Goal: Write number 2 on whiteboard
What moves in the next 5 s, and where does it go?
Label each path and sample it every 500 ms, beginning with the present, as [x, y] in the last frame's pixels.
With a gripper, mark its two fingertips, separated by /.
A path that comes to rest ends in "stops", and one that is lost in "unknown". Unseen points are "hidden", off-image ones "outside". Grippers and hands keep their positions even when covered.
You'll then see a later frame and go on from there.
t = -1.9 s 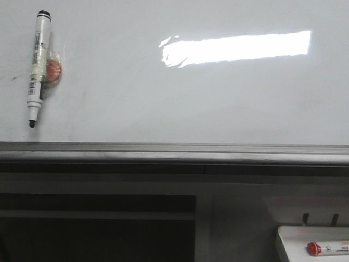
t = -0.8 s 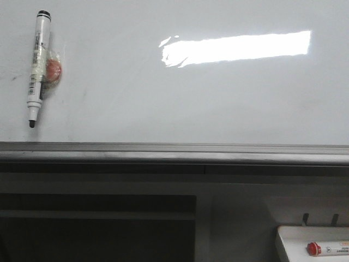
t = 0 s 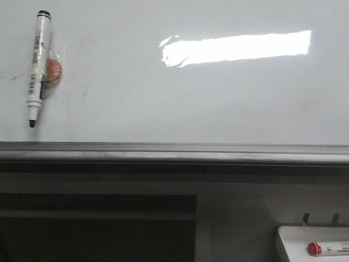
black marker with red magnet: [40, 68] [40, 68] [40, 68] [38, 66] [36, 64] [33, 62] hidden hidden hidden hidden hidden

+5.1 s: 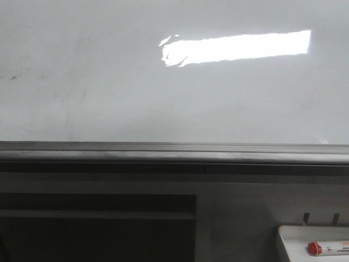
black marker with red magnet: hidden hidden hidden [93, 8] [107, 1] [143, 1] [121, 33] [130, 40] [224, 26] [214, 3] hidden
black gripper: outside outside outside outside outside outside [79, 34]/[104, 22] [110, 25]/[131, 15] [217, 11]/[235, 3] outside outside

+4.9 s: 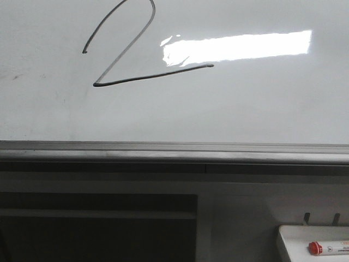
black marker with red magnet: hidden hidden hidden hidden hidden [20, 10] [37, 22] [37, 23] [35, 23] [32, 23] [31, 24]
black gripper: outside outside outside outside outside outside [45, 41]/[22, 45] [49, 42]/[25, 46] [54, 40]/[26, 47] [56, 33]/[17, 42] outside

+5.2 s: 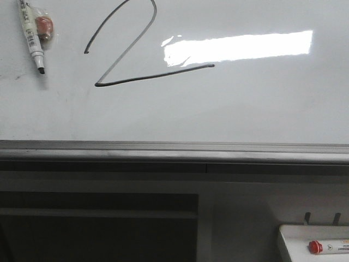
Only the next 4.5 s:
black marker with red magnet: [31, 24] [31, 24] [31, 24] [31, 24] [31, 24] [31, 24] [31, 24] [24, 25] stops

